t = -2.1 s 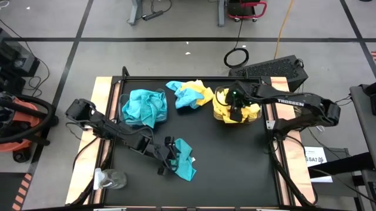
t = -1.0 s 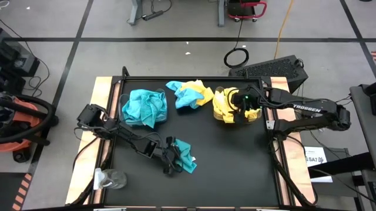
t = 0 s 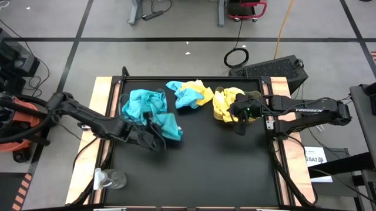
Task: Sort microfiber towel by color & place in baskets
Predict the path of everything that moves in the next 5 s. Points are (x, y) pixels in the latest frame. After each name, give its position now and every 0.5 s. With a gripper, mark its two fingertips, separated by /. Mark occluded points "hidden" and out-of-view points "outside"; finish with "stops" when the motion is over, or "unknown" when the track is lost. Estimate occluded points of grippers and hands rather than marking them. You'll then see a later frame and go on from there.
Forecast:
teal microfiber towel: (166, 126) (150, 115) (140, 109) (140, 109) (141, 109) (143, 109) stops
robot's left gripper: (166, 128)/(166, 129) (145, 106)/(146, 107) (137, 102)/(137, 103) (137, 102)/(137, 103) (140, 105)/(141, 106) (144, 106)/(145, 107) (143, 106)/(145, 110) (142, 102)/(146, 109) (142, 100)/(145, 106) (141, 96)/(144, 103) (146, 96)/(150, 103)
robot's right gripper: (226, 123)/(227, 112) (224, 127)/(225, 116) (224, 127)/(224, 116) (224, 131)/(224, 120) (224, 135)/(223, 123) stops

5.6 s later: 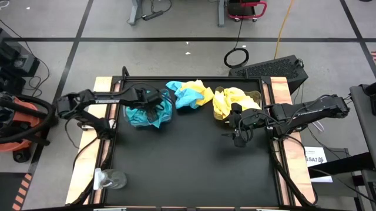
yellow microfiber towel: (198, 92) (198, 92) (198, 92) (198, 92) (198, 92) (199, 92) (199, 92) (198, 93) (195, 97) (195, 104) (197, 105)
light blue microfiber towel: (185, 96) (185, 96) (185, 96) (185, 96) (185, 96) (185, 97) (186, 98) (187, 103) stops
robot's left gripper: (150, 104)/(154, 110) (151, 101)/(154, 107) (158, 94)/(161, 101) (183, 88)/(185, 96) (195, 82)/(198, 89) (198, 84)/(200, 90) (199, 92)/(199, 93) (197, 85)/(197, 85) (194, 86)/(194, 86) (195, 95)/(195, 95) (198, 106)/(198, 106)
robot's right gripper: (221, 135)/(221, 122) (222, 135)/(221, 122) (222, 135)/(221, 122) (221, 134)/(221, 122) (216, 136)/(216, 124) (215, 140)/(214, 129) (214, 137)/(214, 125) (210, 127)/(214, 115) (203, 116)/(208, 106) (192, 114)/(198, 104) (194, 106)/(196, 102)

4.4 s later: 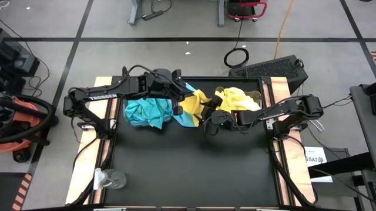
yellow microfiber towel: (194, 104) (196, 105) (198, 104) (210, 105) (230, 102) (236, 103) (236, 107) (237, 108) (237, 110) stops
robot's left gripper: (195, 94)/(195, 94) (197, 103)/(197, 103) (194, 118)/(194, 118) (188, 120)/(187, 122) (188, 114)/(187, 123) (190, 113)/(189, 122) (190, 114)/(189, 123) (186, 118)/(185, 126) stops
robot's right gripper: (194, 114)/(200, 103) (193, 107)/(197, 101) (197, 102)/(197, 102) (212, 95)/(212, 95) (236, 91)/(236, 91) (241, 91)/(241, 91) (237, 95)/(237, 95) (232, 103)/(232, 103) (232, 105)/(232, 105) (233, 106)/(236, 102) (237, 110)/(241, 105)

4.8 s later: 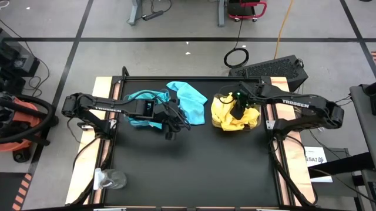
robot's left gripper: (186, 117)/(185, 126) (189, 113)/(189, 122) (190, 113)/(190, 121) (191, 113)/(191, 121) (191, 112)/(190, 121) (191, 112)/(191, 120) (190, 112)/(190, 120) (191, 112)/(191, 121) (191, 110)/(192, 117) (187, 101)/(190, 109) (186, 107)/(188, 113)
robot's right gripper: (235, 107)/(239, 102) (242, 113)/(246, 107) (241, 114)/(244, 109) (237, 105)/(239, 98) (232, 111)/(233, 107) (232, 115)/(233, 113) (233, 114)/(234, 111) (236, 108)/(238, 102) (233, 112)/(233, 104) (228, 120)/(228, 113) (223, 128)/(221, 121)

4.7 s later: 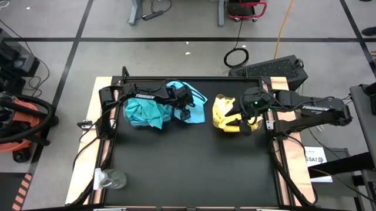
light blue microfiber towel: (188, 102) (189, 106) (189, 111) (180, 113) (164, 109) (148, 104) (133, 101) (140, 104) (145, 106) (147, 106) (148, 106)
robot's left gripper: (186, 103)/(190, 112) (187, 111)/(187, 112) (186, 109)/(186, 109) (179, 103)/(179, 103) (173, 103)/(173, 103) (146, 96)/(147, 96) (126, 91)/(126, 92) (135, 95)/(135, 95) (147, 96)/(147, 96) (150, 104)/(150, 104) (150, 108)/(151, 109)
robot's right gripper: (226, 124)/(225, 116) (222, 130)/(221, 123) (222, 133)/(221, 125) (222, 133)/(221, 125) (222, 135)/(220, 127) (221, 133)/(219, 125) (221, 133)/(219, 125) (220, 133)/(219, 125) (220, 133)/(219, 125) (219, 134)/(217, 125) (216, 136)/(214, 128)

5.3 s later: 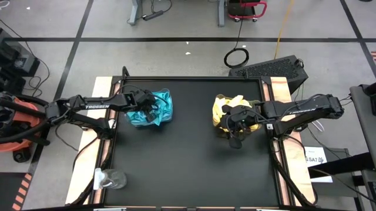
robot's left gripper: (151, 108)/(151, 109) (150, 105)/(152, 110) (149, 101)/(152, 108) (146, 95)/(148, 104) (143, 96)/(144, 105) (144, 105)/(144, 115) (144, 110)/(143, 120) (144, 113)/(143, 122) stops
robot's right gripper: (216, 137)/(215, 129) (217, 139)/(215, 131) (220, 136)/(218, 128) (224, 135)/(222, 126) (233, 132)/(230, 123) (240, 132)/(237, 123) (247, 131)/(245, 122) (243, 130)/(241, 121) (240, 132)/(239, 124) (240, 133)/(238, 125) (239, 134)/(237, 127)

